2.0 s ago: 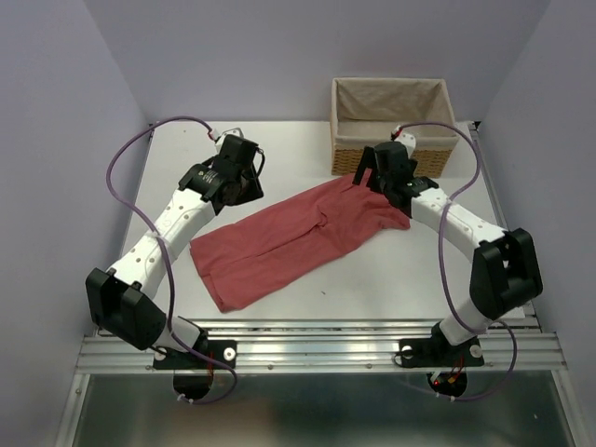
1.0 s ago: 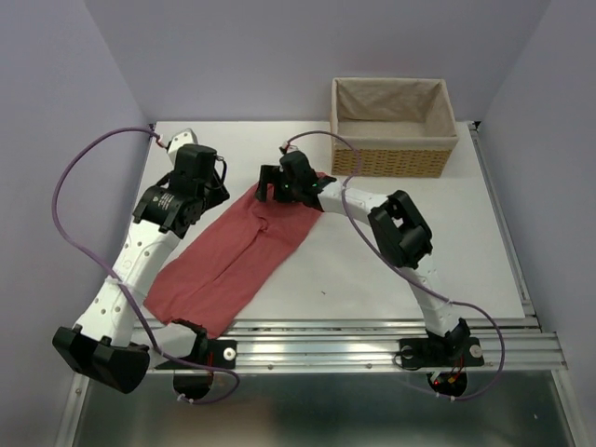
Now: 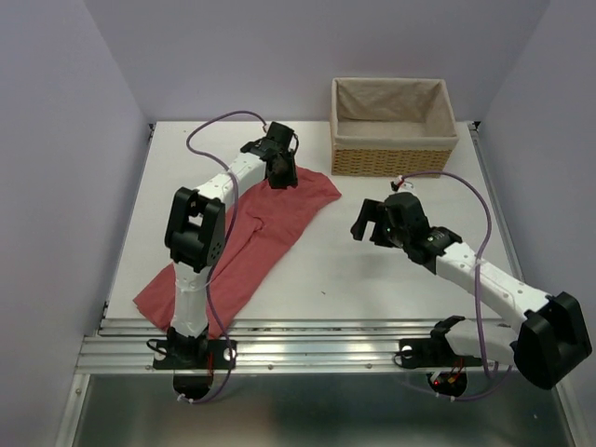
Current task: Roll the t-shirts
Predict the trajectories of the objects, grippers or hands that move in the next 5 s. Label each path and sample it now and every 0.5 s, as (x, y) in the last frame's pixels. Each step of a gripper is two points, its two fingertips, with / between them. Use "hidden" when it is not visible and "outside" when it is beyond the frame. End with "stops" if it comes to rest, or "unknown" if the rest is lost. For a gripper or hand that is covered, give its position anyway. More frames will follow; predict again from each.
red t-shirt: (238, 246) (233, 242) (230, 239) (230, 237) (230, 237) (254, 232) (280, 228) (282, 227) (282, 227) (286, 221) (293, 212)
robot's left gripper: (286, 187)/(294, 186) (275, 179)/(282, 177) (264, 166)/(272, 163) (221, 110)/(231, 106) (193, 136)/(204, 132) (202, 153)/(212, 149) (240, 177)/(249, 173) (265, 181)/(272, 178) (275, 185)/(282, 182) (275, 181)/(281, 179) (278, 170)/(284, 168)
robot's right gripper: (353, 227)/(381, 233) (362, 228)/(390, 235) (342, 233)/(370, 236) (253, 239)/(279, 233) (236, 248)/(259, 242) (288, 215)/(312, 216) (297, 221)/(322, 220) (294, 276)/(316, 275) (296, 272)/(320, 272) (292, 264)/(317, 265) (317, 235)/(344, 237)

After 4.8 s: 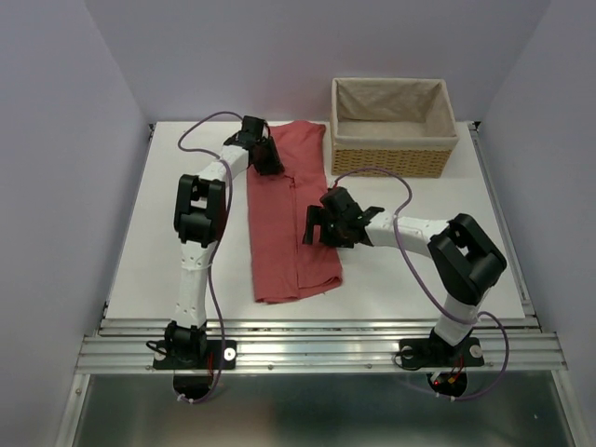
robot's left gripper: (277, 172)/(283, 169) (282, 168)/(288, 166) (278, 170)/(285, 168) (283, 235)/(291, 233) (277, 260)/(285, 259) (267, 253)/(276, 251) (248, 281)/(264, 274) (254, 296)/(271, 285) (263, 299)/(275, 292) (270, 294)/(272, 293) (271, 286)/(271, 286)
robot's right gripper: (306, 240)/(333, 243) (322, 236)/(350, 238) (325, 263)/(352, 266) (329, 265)/(356, 268) (326, 267)/(353, 270) (317, 278)/(345, 280) (336, 266)/(364, 270) (335, 280)/(354, 285) (337, 284)/(346, 286) (342, 286)/(343, 287) (343, 280)/(343, 280)

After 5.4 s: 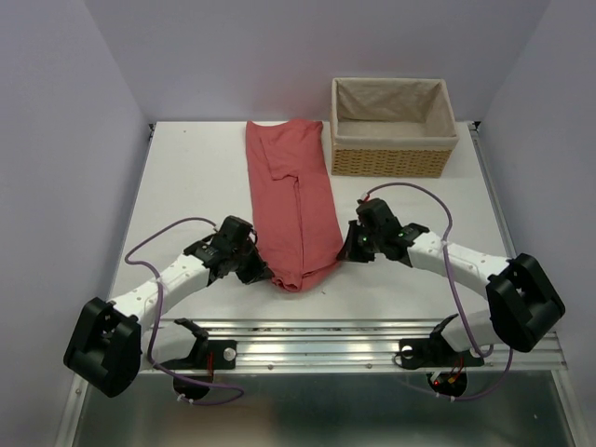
robot's left gripper: (272, 274)/(272, 274) (271, 260)/(271, 260) (269, 245)/(269, 245) (267, 238)/(267, 238) (260, 236)/(269, 231) (253, 226)/(255, 225) (254, 245)/(254, 245) stops
robot's right gripper: (339, 257)/(339, 257) (338, 246)/(338, 246) (338, 242)/(338, 242) (338, 235)/(338, 235) (329, 223)/(350, 226) (333, 234)/(338, 234) (331, 246)/(331, 246) (324, 234)/(324, 234) (319, 225)/(319, 225) (300, 242)/(300, 242) (289, 238)/(289, 238)

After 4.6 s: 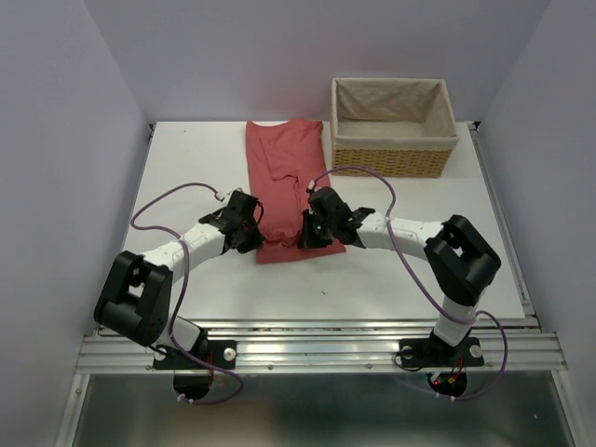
robot's left gripper: (260, 244)/(260, 244) (256, 239)/(256, 239) (266, 238)/(266, 238) (269, 232)/(269, 232) (264, 235)/(264, 235) (252, 230)/(252, 230) (256, 241)/(262, 238) (283, 241)/(283, 241) (277, 244)/(277, 244) (254, 243)/(269, 236) (254, 264)/(266, 255)
robot's right gripper: (297, 246)/(297, 246) (288, 233)/(288, 233) (293, 225)/(293, 225) (330, 221)/(330, 221) (335, 226)/(335, 226) (349, 227)/(349, 227) (336, 238)/(340, 239) (322, 232)/(322, 232) (334, 230)/(334, 230) (338, 233)/(353, 237) (339, 246)/(351, 254)

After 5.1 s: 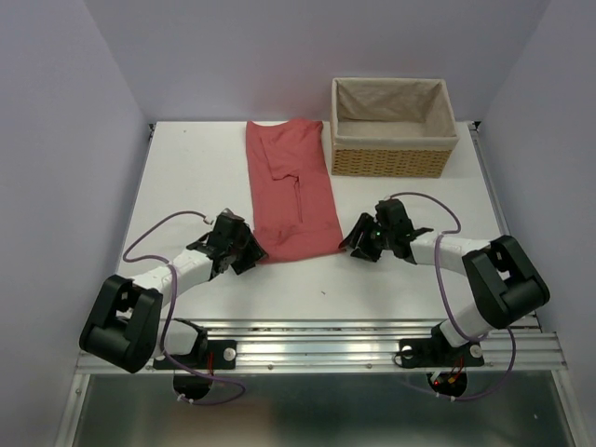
red t-shirt: (292, 193) (292, 193) (293, 196) (296, 204) (295, 206) (295, 204) stops
robot's left gripper: (254, 263)/(266, 254) (259, 258)/(260, 258) (260, 261)/(260, 261) (261, 266)/(261, 266) (259, 269)/(259, 269) (259, 265)/(259, 265) (258, 248)/(258, 248) (256, 248)/(256, 248) (251, 243)/(260, 234) (235, 220)/(243, 215) (280, 241)/(281, 241)
robot's right gripper: (338, 246)/(349, 253) (340, 249)/(342, 250) (343, 250)/(343, 250) (348, 260)/(348, 260) (349, 258)/(349, 258) (347, 251)/(347, 251) (344, 240)/(344, 240) (342, 234)/(342, 234) (339, 229)/(342, 231) (333, 220)/(343, 226) (333, 215)/(345, 221)

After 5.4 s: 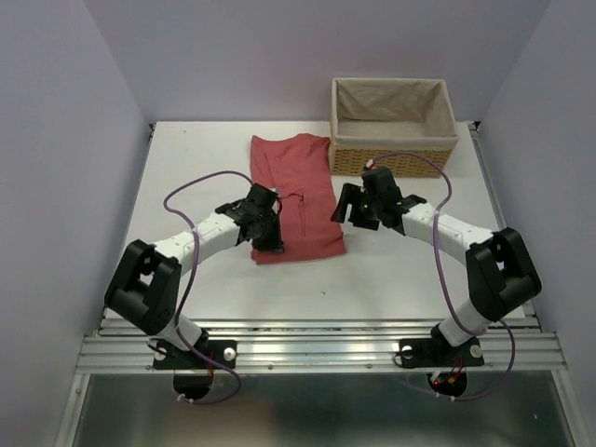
robot's left gripper: (283, 250)/(283, 250) (286, 243)/(287, 243) (286, 244)/(286, 244) (284, 243)/(285, 243) (284, 242)/(284, 242) (285, 242)/(285, 242) (285, 249)/(285, 249) (280, 237)/(281, 237) (264, 244)/(265, 243) (262, 229)/(263, 229) (273, 244)/(273, 244)
robot's right gripper: (331, 219)/(351, 224) (329, 233)/(347, 225) (324, 244)/(337, 237) (331, 235)/(331, 235) (328, 226)/(328, 226) (330, 226)/(330, 226) (334, 226)/(335, 226) (326, 212)/(336, 212) (319, 241)/(319, 241) (332, 222)/(332, 222) (339, 236)/(339, 236)

